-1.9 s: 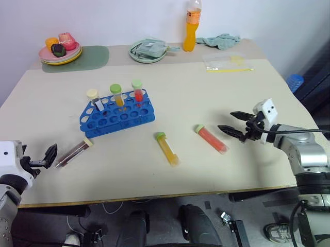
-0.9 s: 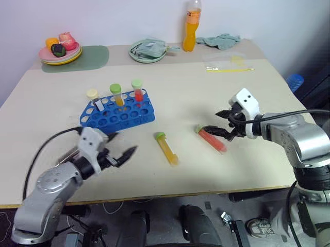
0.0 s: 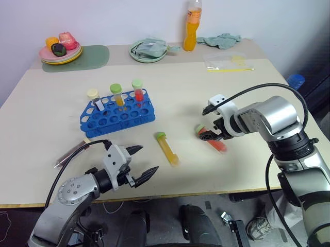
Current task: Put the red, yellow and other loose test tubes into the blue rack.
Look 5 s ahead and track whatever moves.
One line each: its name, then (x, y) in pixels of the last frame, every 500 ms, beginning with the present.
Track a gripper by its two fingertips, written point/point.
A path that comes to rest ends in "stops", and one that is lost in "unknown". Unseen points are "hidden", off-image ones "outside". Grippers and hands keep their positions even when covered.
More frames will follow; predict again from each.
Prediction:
red test tube with light green cap: (212, 139) (203, 131) (180, 119) (157, 106) (139, 97) (141, 100) (142, 103) (143, 105) (143, 105) (143, 105) (140, 105)
yellow test tube with green cap: (168, 149) (168, 149) (168, 149) (168, 149) (168, 149) (168, 149) (168, 149) (168, 149) (168, 149) (166, 147) (120, 111)
left gripper: (144, 146)/(159, 166) (139, 147)/(156, 166) (126, 138)/(145, 154) (112, 129)/(134, 141) (102, 125)/(125, 133) (102, 129)/(125, 138) (102, 134)/(125, 143) (105, 138)/(125, 150) (111, 142)/(130, 155) (111, 143)/(131, 155) (96, 138)/(118, 147)
right gripper: (199, 136)/(213, 125) (193, 130)/(200, 122) (171, 116)/(179, 110) (150, 103)/(158, 98) (133, 92)/(142, 89) (143, 101)/(154, 93) (154, 110)/(166, 98) (164, 132)/(175, 118) (157, 147)/(171, 132) (157, 144)/(165, 136) (111, 107)/(121, 100)

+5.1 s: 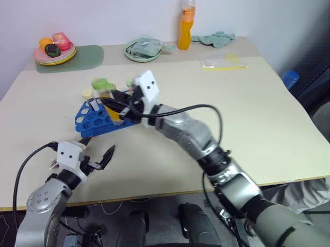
red test tube with light green cap: (139, 104) (141, 105) (141, 105) (143, 105) (141, 104) (140, 104) (139, 104) (139, 104) (139, 104) (145, 104) (146, 104)
yellow test tube with green cap: (109, 102) (122, 97) (121, 98) (122, 122) (131, 142) (139, 139) (120, 144) (120, 145) (120, 145) (117, 145) (123, 145)
dark brown test tube with cream cap: (70, 153) (72, 152) (72, 152) (73, 152) (72, 152) (71, 153) (70, 153) (70, 153) (72, 154) (76, 151) (77, 151)
left gripper: (92, 136)/(115, 145) (85, 134)/(110, 140) (86, 134)/(111, 140) (78, 137)/(103, 143) (77, 138)/(103, 144) (90, 136)/(114, 142) (107, 137)/(131, 144) (105, 137)/(130, 140) (104, 140)/(128, 140) (103, 145)/(123, 144) (107, 144)/(129, 137)
right gripper: (99, 98)/(111, 91) (115, 93)/(124, 88) (114, 95)/(123, 89) (114, 119)/(123, 113) (121, 137)/(130, 132) (128, 130)/(137, 127) (151, 125)/(159, 123) (151, 128)/(166, 121) (176, 148)/(185, 132) (174, 155)/(179, 134) (171, 158)/(175, 137)

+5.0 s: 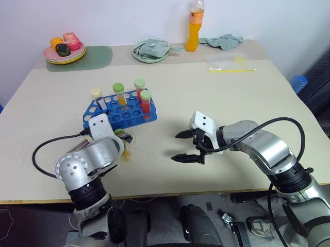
yellow test tube with green cap: (123, 145) (116, 148) (109, 146) (99, 122) (107, 93) (126, 100) (127, 99) (126, 100) (128, 101) (125, 101) (116, 92)
dark brown test tube with cream cap: (77, 151) (84, 148) (81, 148) stops
left gripper: (107, 144)/(129, 137) (105, 149)/(128, 143) (104, 148)/(116, 146) (94, 123)/(106, 123) (101, 93)/(113, 93) (121, 99)/(131, 100) (122, 98)/(133, 99) (121, 100)/(131, 100) (124, 100)/(134, 100) (120, 100)/(130, 100) (111, 92)/(123, 91)
right gripper: (171, 158)/(175, 137) (167, 162)/(171, 139) (166, 165)/(171, 143) (160, 159)/(167, 138) (154, 148)/(164, 130) (157, 145)/(168, 128) (156, 145)/(167, 128) stops

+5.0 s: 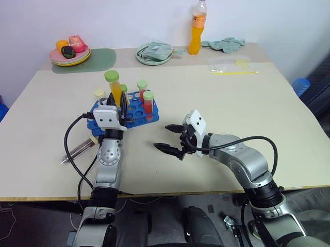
yellow test tube with green cap: (116, 92) (120, 115) (107, 145) (102, 153) (99, 143) (104, 112) (107, 84) (125, 99) (127, 103) (126, 107) (125, 108)
dark brown test tube with cream cap: (80, 149) (77, 151) (75, 151) (74, 149) (72, 148) (75, 145) (77, 144) (76, 145) stops
left gripper: (111, 92)/(123, 91) (113, 117)/(125, 120) (102, 141)/(110, 152) (96, 144)/(106, 160) (94, 136)/(109, 152) (100, 105)/(112, 113) (100, 80)/(114, 79) (120, 94)/(130, 94) (116, 95)/(129, 95) (82, 80)/(111, 81) (56, 80)/(86, 86)

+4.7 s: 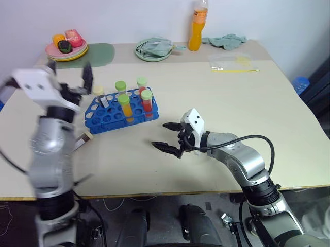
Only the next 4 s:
dark brown test tube with cream cap: (76, 145) (73, 146) (70, 148) (80, 126) (95, 106) (99, 105) (103, 107) (103, 111) (104, 112)
left gripper: (52, 59)/(88, 62) (58, 94)/(84, 102) (64, 130)/(80, 141) (79, 122)/(86, 128) (91, 103)/(99, 106) (94, 102)/(105, 101) (91, 101)/(107, 100) (75, 99)/(102, 99) (54, 138)/(78, 145)
right gripper: (151, 143)/(162, 125) (150, 143)/(161, 126) (148, 144)/(159, 126) (148, 145)/(159, 127) (148, 146)/(158, 127) (148, 145)/(159, 127) (149, 144)/(160, 126) (152, 142)/(162, 123) (204, 130)/(214, 115)

